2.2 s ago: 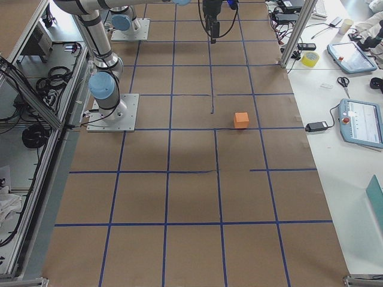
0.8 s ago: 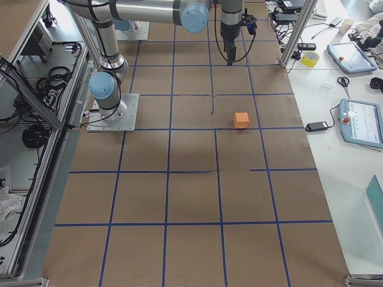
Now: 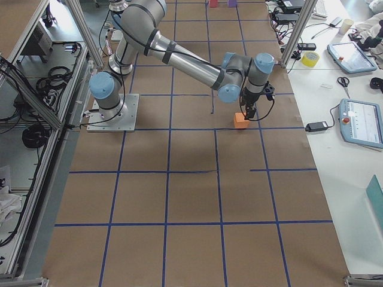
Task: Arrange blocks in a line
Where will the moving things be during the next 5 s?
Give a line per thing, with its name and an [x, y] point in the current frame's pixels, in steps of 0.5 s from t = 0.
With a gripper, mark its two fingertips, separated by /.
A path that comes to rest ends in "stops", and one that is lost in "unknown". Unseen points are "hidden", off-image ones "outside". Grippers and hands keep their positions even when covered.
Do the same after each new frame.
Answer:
orange block: [241, 120] [241, 120] [243, 118] [245, 115] [240, 93] [234, 71] [229, 62] [223, 57] stops
robot's right gripper: [242, 106]/[245, 119] [241, 113]/[245, 126] [240, 116]/[243, 127] [245, 111]/[246, 119] [244, 87]/[245, 93] [236, 66]/[236, 72] [226, 54]/[227, 60] [224, 54]/[225, 59] [222, 55]/[223, 60] [221, 54]/[223, 60] [226, 49]/[228, 59]

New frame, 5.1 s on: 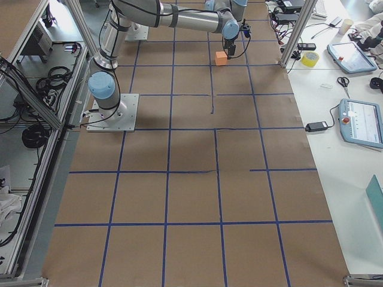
orange block: [221, 58] [221, 58] [221, 58] [221, 58] [221, 58] [221, 58] [221, 58] [223, 51] [228, 36] hidden hidden
robot's left gripper: outside [205, 9]/[207, 16] [215, 25]/[218, 32] [224, 40]/[227, 48] [224, 47]/[228, 55] [222, 51]/[226, 59] [221, 53]/[225, 61] [221, 56]/[223, 61] [229, 41]/[231, 45] [231, 18]/[233, 22] [227, 3]/[229, 6]
robot's right gripper: [226, 49]/[229, 59] [223, 58]/[226, 70] [216, 57]/[218, 70] [210, 39]/[212, 52] [204, 41]/[207, 54] [206, 46]/[210, 58] [206, 50]/[210, 60] [205, 50]/[209, 60] [206, 51]/[210, 61] [197, 48]/[201, 59] [200, 38]/[204, 50]

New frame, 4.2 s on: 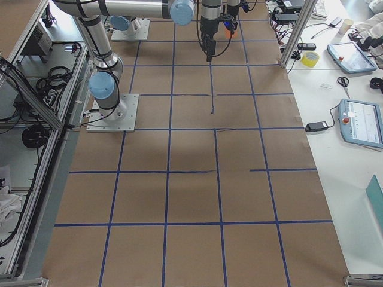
robot's left gripper: [231, 29]/[233, 34] [230, 9]/[232, 13] outside/[229, 3] outside outside outside outside outside/[224, 1] [223, 1]/[224, 4] stops
robot's right gripper: [205, 51]/[209, 62] [196, 42]/[199, 54] [204, 42]/[208, 54] [209, 43]/[212, 55] [211, 38]/[212, 50] [215, 36]/[216, 48] [219, 37]/[219, 49] [215, 37]/[215, 48] stops

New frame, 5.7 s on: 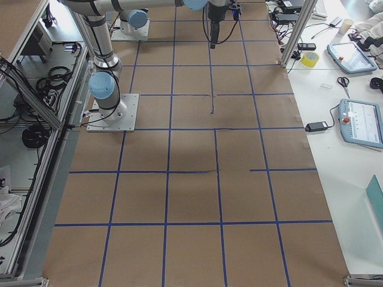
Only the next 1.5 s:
robot's left gripper: outside/[227, 1] outside outside outside

